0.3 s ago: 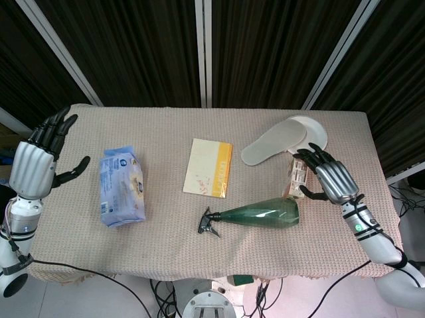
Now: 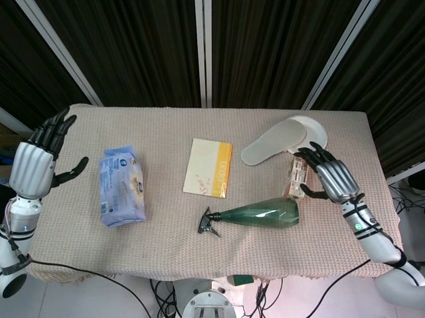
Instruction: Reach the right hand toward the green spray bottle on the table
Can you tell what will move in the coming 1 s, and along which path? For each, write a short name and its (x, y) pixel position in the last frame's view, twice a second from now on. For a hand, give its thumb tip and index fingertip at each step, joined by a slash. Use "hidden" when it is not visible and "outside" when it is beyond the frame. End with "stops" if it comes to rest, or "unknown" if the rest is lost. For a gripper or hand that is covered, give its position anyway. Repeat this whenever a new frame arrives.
left robot hand: (86, 158)/(74, 117) (70, 176)/(54, 138) (66, 192)/(52, 154)
right robot hand: (301, 185)/(294, 155) (252, 215)/(237, 191) (200, 224)/(189, 199)

